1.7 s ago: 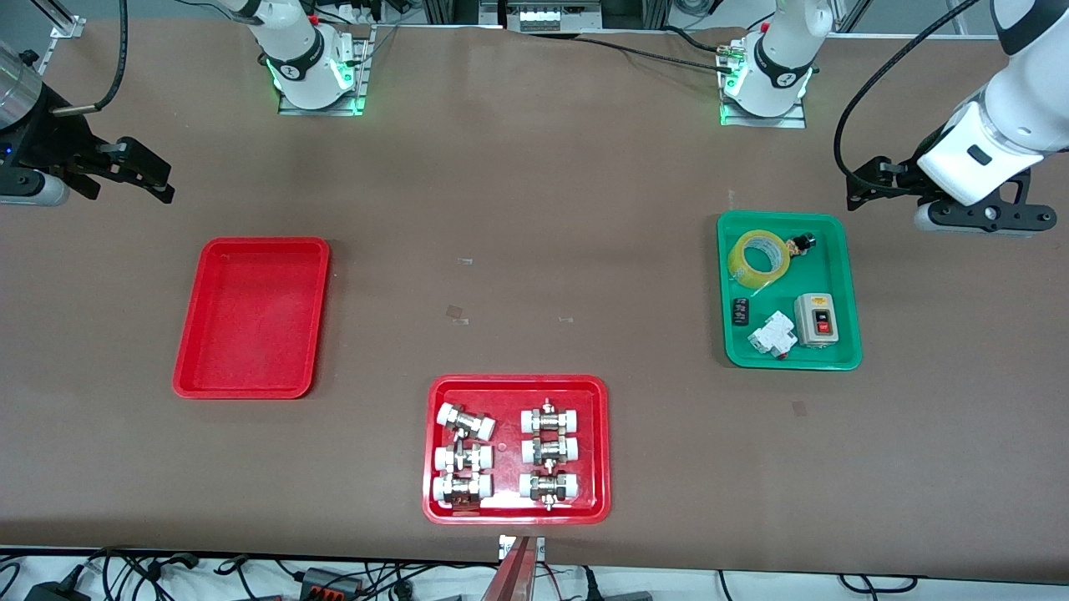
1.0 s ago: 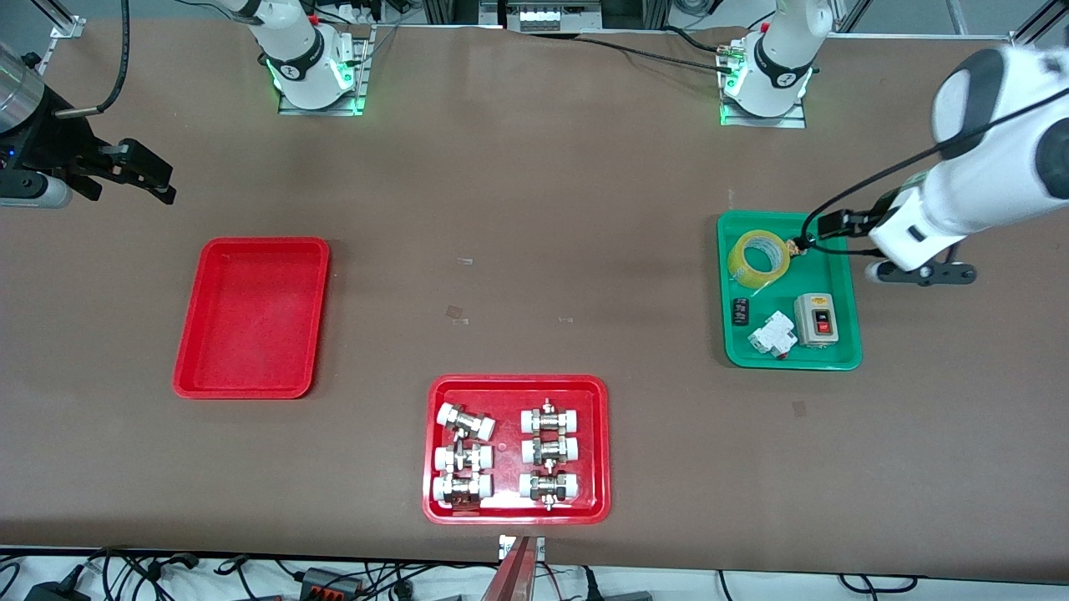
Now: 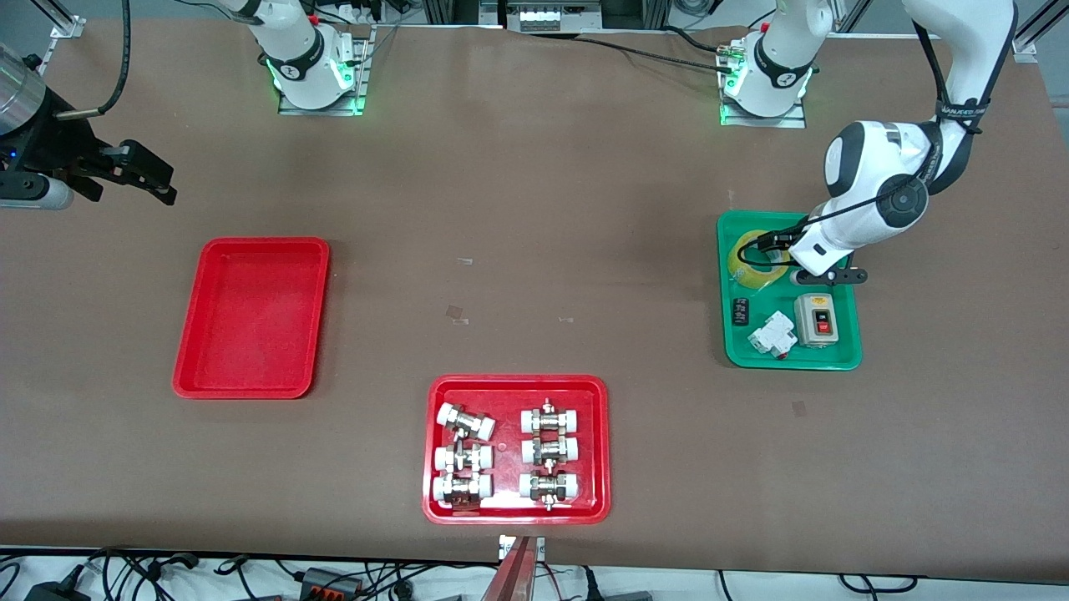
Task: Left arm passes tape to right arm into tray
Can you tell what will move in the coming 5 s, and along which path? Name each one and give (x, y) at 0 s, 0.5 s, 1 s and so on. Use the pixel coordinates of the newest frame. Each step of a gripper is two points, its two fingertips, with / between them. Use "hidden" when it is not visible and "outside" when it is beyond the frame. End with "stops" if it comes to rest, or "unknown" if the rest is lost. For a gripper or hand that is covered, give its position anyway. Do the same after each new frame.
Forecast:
yellow tape roll: (758, 259) (758, 259) (758, 256) (767, 255) (786, 240) (794, 222) (671, 226) (598, 234) (551, 245) (504, 256) (495, 269)
robot's left gripper: (763, 249)/(805, 247) (759, 249)/(797, 248) (774, 252)/(784, 251) (782, 253)/(792, 252) (835, 236)/(847, 236) (818, 219)/(830, 220) (694, 217)/(706, 217) (584, 231)/(594, 228) (541, 237)/(551, 231) (516, 241)/(524, 233) (512, 252)/(520, 245)
robot's right gripper: (102, 195)/(170, 199) (102, 195)/(170, 199) (102, 195)/(170, 199) (102, 195)/(170, 199) (102, 195)/(170, 199) (105, 193)/(173, 197) (118, 193)/(184, 196) (170, 188)/(227, 186) (263, 215)/(301, 201) (357, 274)/(384, 261) (420, 294)/(450, 282)

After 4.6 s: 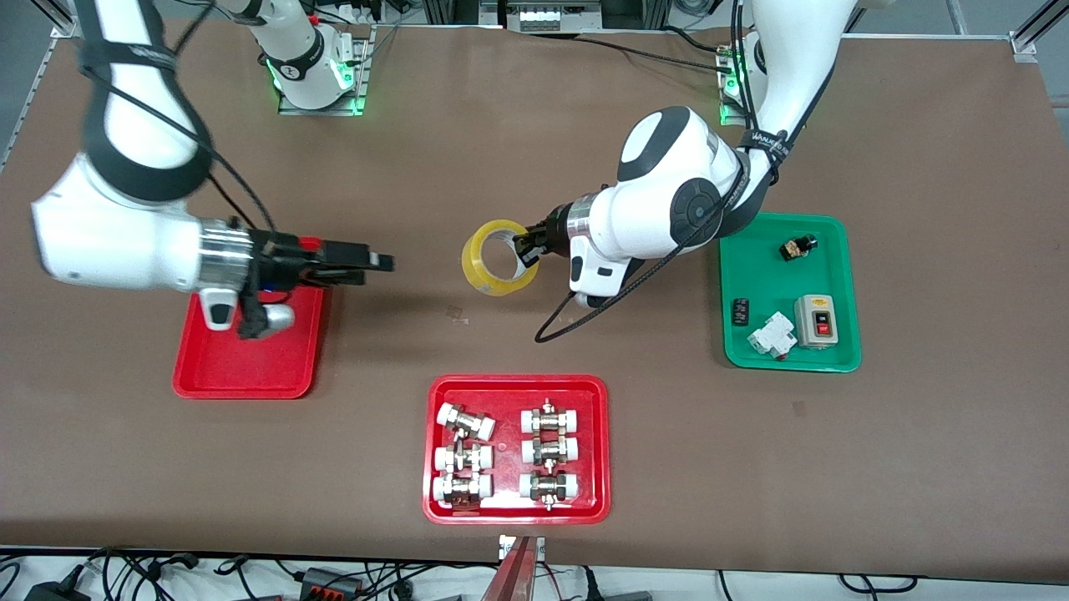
yellow tape roll: (499, 257) (494, 270) (486, 279) (487, 283) (488, 285) (482, 292) (402, 296) (303, 298) (278, 299) (266, 310) (262, 316)
robot's left gripper: (516, 242)/(525, 235) (509, 255)/(517, 247) (499, 263)/(507, 255) (502, 266)/(509, 259) (502, 268)/(511, 260) (515, 301)/(544, 269) (604, 316)/(638, 280) (707, 262)/(761, 247) (747, 228)/(809, 219) (802, 219)/(863, 211) (848, 220)/(912, 214)
robot's right gripper: (366, 278)/(393, 265) (428, 294)/(458, 282) (452, 292)/(484, 281) (451, 296)/(478, 286) (459, 295)/(477, 288) (456, 299)/(474, 291) (363, 316)/(379, 310) (264, 311)/(273, 300) (253, 310)/(261, 297) (239, 326)/(259, 299) (198, 339)/(230, 306)

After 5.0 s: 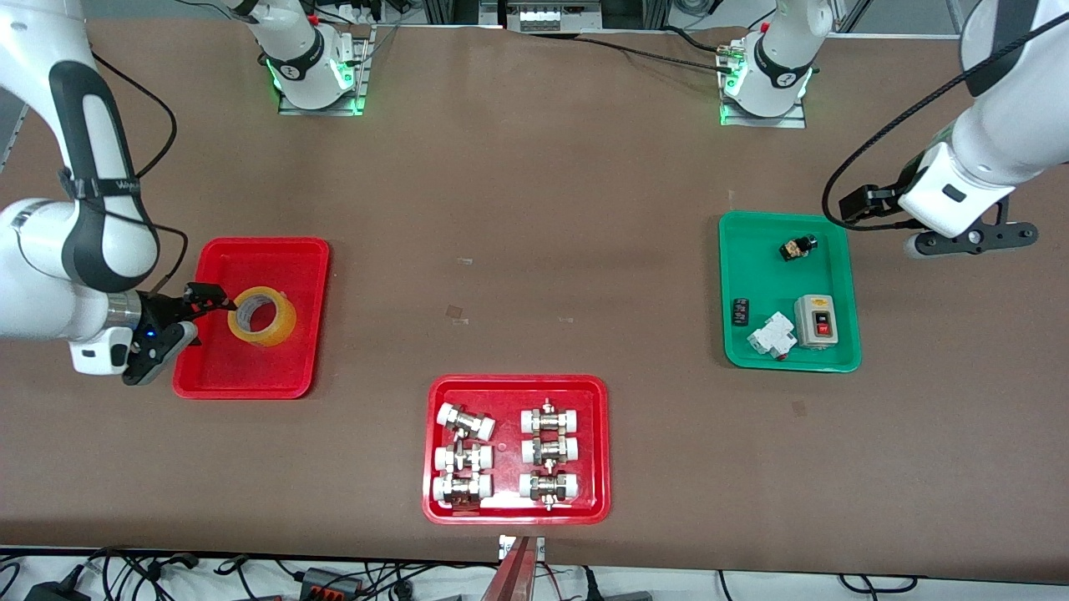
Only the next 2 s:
robot's left gripper: (848, 220)/(911, 214) (861, 222)/(926, 217) (870, 207)/(935, 202) (868, 205)/(933, 200) unknown
robot's right gripper: (199, 339)/(231, 306) (153, 280)/(206, 259) (123, 198)/(190, 188) (91, 192)/(161, 189) unknown

